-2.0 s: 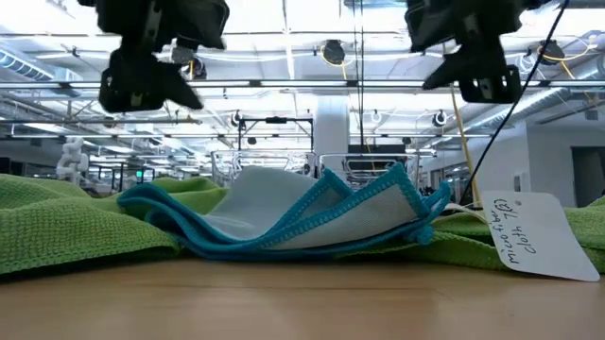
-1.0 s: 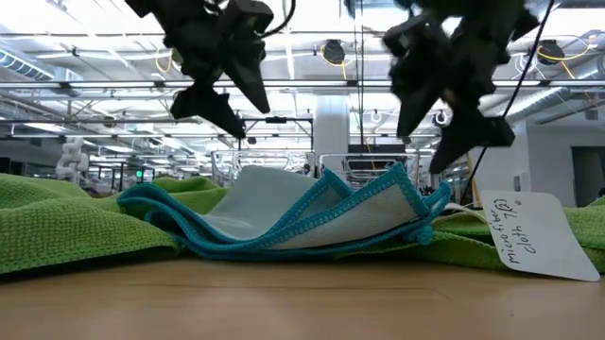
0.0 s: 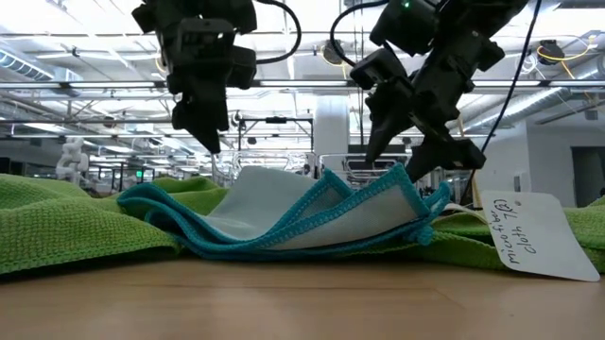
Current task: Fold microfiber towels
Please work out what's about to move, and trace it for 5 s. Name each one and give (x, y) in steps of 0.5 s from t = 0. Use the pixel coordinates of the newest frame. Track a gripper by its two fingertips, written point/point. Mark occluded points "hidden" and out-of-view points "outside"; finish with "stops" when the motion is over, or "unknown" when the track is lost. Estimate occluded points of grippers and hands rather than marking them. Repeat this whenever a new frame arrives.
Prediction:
light blue towel with teal trim: (288, 217) (288, 218) (288, 219) (291, 217) (305, 208) (316, 201) (331, 190) (331, 192) (316, 183) (308, 175) (306, 178)
green microfiber towel: (501, 238) (501, 238) (501, 239) (501, 239) (501, 239) (501, 239) (493, 238) (493, 238) (488, 239) stops
robot's left gripper: (217, 153)/(224, 131) (230, 146)/(242, 121) (243, 140)/(258, 113) (266, 124)/(280, 90) (290, 114)/(293, 85) (310, 149)/(312, 128) (296, 174)/(294, 159) (280, 176)/(279, 175) (271, 140)/(271, 140) (257, 129)/(258, 128) (250, 150)/(250, 150)
robot's right gripper: (371, 163)/(398, 186) (371, 179)/(395, 205) (376, 198)/(392, 217) (378, 205)/(379, 206) (367, 162)/(367, 162) (365, 148)/(365, 148) (368, 127)/(368, 127) (370, 132)/(370, 132) (372, 135)/(372, 135) (380, 121)/(380, 122) (366, 133)/(366, 133)

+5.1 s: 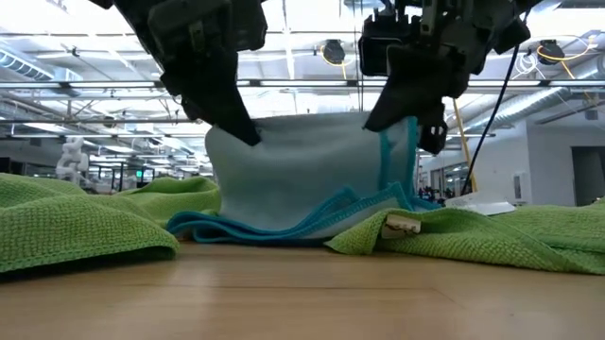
light blue towel with teal trim: (306, 179) (306, 178) (301, 196) (299, 205) (301, 210) (301, 213) (302, 213) (307, 213) (309, 213) (310, 211) (314, 208)
robot's left gripper: (255, 146)/(255, 146) (252, 144)/(252, 143) (246, 177)/(245, 173) (265, 123)/(270, 91) (291, 240)/(294, 237) (300, 163)/(300, 162) (280, 222)/(280, 221) (279, 243)/(280, 242) (281, 243)/(282, 242) (285, 242)/(287, 240) (288, 241)/(289, 240)
robot's right gripper: (373, 133)/(373, 134) (386, 135)/(386, 145) (390, 109)/(392, 142) (345, 72)/(350, 103) (347, 229)/(348, 230) (362, 126)/(363, 130) (424, 155)/(453, 195) (382, 152)/(426, 205) (359, 124)/(402, 179) (387, 168)/(434, 212) (354, 153)/(398, 201)

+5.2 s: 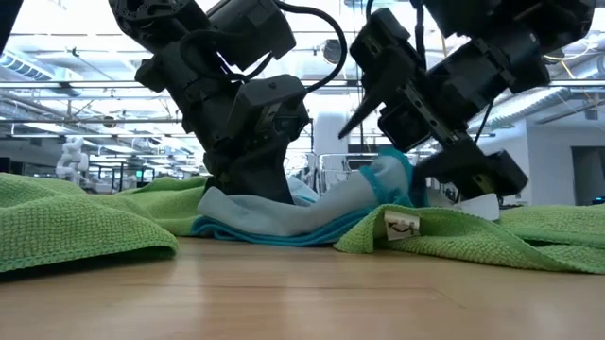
light blue towel with teal trim: (315, 207) (315, 208) (316, 209) (322, 210) (332, 210) (342, 210) (354, 207) (354, 208) (353, 208) (335, 209) (331, 208)
green microfiber towel: (490, 238) (490, 238) (490, 238) (491, 239) (494, 240) (497, 241) (508, 240) (509, 240) (509, 240) (504, 240) (502, 240)
robot's left gripper: (288, 240)/(289, 240) (288, 240)/(289, 240) (289, 239)/(290, 239) (290, 239)/(291, 238) (290, 239)/(291, 238) (291, 238)/(293, 237) (297, 235)/(298, 234) (305, 230)/(306, 229) (307, 228)/(307, 228) (316, 220)/(317, 220) (309, 158)/(313, 150)
robot's right gripper: (343, 139)/(383, 189) (407, 155)/(454, 201) (390, 174)/(432, 213) (394, 186)/(439, 226) (448, 166)/(496, 215) (574, 224)/outside (490, 116)/(542, 165) (428, 152)/(480, 205) (413, 152)/(466, 207) (370, 147)/(417, 205) (374, 148)/(421, 206)

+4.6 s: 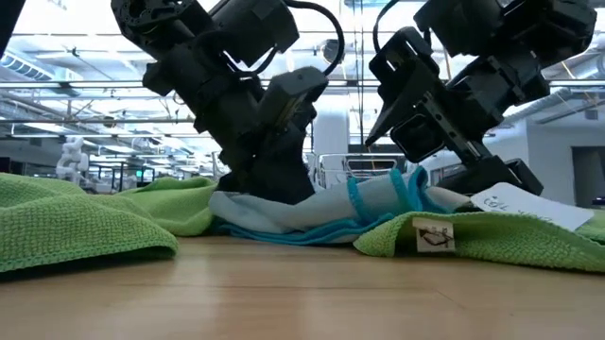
light blue towel with teal trim: (331, 209) (331, 208) (331, 209) (331, 210) (331, 210) (331, 210) (333, 211) (336, 212) (338, 212) (352, 212) (361, 214)
green microfiber towel: (503, 240) (501, 240) (501, 240) (501, 240) (501, 240) (501, 240) (504, 240) (508, 241) (510, 241) (527, 234) (537, 230)
robot's left gripper: (320, 216)/(321, 216) (292, 160)/(298, 149) (270, 179)/(293, 157) (271, 213)/(301, 189) (244, 226)/(274, 199) (245, 250)/(274, 230) (253, 247)/(282, 224) (252, 246)/(286, 221) (276, 235)/(312, 204) (287, 227)/(321, 195) (287, 225)/(320, 191)
robot's right gripper: (370, 147)/(417, 204) (373, 137)/(418, 197) (382, 121)/(426, 182) (421, 115)/(476, 179) (398, 127)/(451, 184) (377, 116)/(423, 175) (370, 129)/(393, 166) (378, 230)/(389, 246) (383, 258)/(389, 264) (380, 235)/(382, 237) (378, 196)/(379, 198)

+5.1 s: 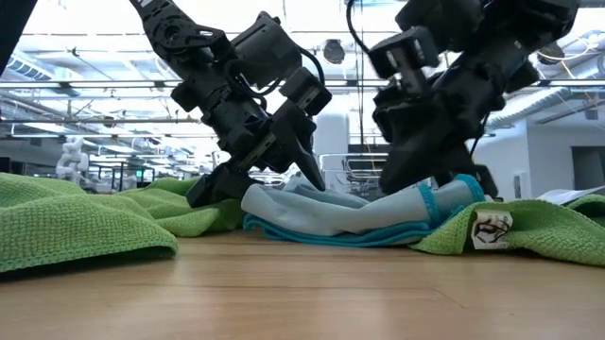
light blue towel with teal trim: (361, 214) (361, 214) (352, 215) (344, 216) (337, 216) (337, 215) (331, 199) (306, 147) (276, 103) (266, 109) (264, 137)
green microfiber towel: (537, 230) (537, 230) (530, 232) (522, 234) (516, 236) (516, 236) (510, 236) (499, 236) stops
robot's left gripper: (286, 224)/(321, 190) (272, 233)/(307, 204) (275, 235)/(312, 207) (281, 232)/(319, 202) (285, 231)/(321, 202) (301, 223)/(305, 219) (303, 189)/(305, 187) (284, 97)/(285, 95) (261, 46)/(262, 44) (258, 85)/(258, 84) (262, 127)/(262, 126)
robot's right gripper: (383, 189)/(385, 191) (425, 210)/(425, 210) (438, 263)/(438, 263) (428, 269)/(428, 269) (424, 269)/(424, 269) (423, 269)/(423, 269) (413, 233)/(413, 234) (389, 97)/(390, 98) (410, 72)/(410, 73) (423, 82)/(423, 84) (423, 84)/(424, 86)

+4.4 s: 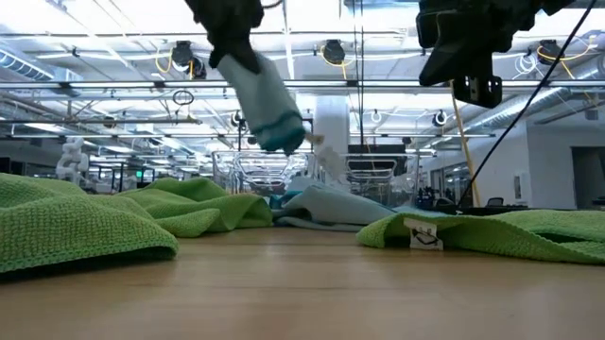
light blue towel with teal trim: (267, 104) (265, 131) (263, 159) (269, 180) (275, 189) stops
robot's left gripper: (258, 74)/(258, 74) (262, 128)/(262, 127) (262, 137)/(262, 137) (277, 180)/(277, 180) (280, 176)/(282, 177) (271, 155)/(278, 157) (296, 169)/(299, 168) (292, 193)/(295, 192) (304, 108)/(307, 103) (301, 75)/(312, 62) (301, 69)/(315, 52)
robot's right gripper: (421, 81)/(422, 83) (424, 84)/(424, 86) (416, 92)/(417, 94) (416, 91)/(417, 92) (418, 91)/(419, 92) (419, 88)/(420, 89) (427, 80)/(428, 82) (428, 79)/(429, 81) (439, 110)/(439, 111) (485, 174)/(489, 179) (487, 206)/(510, 230)

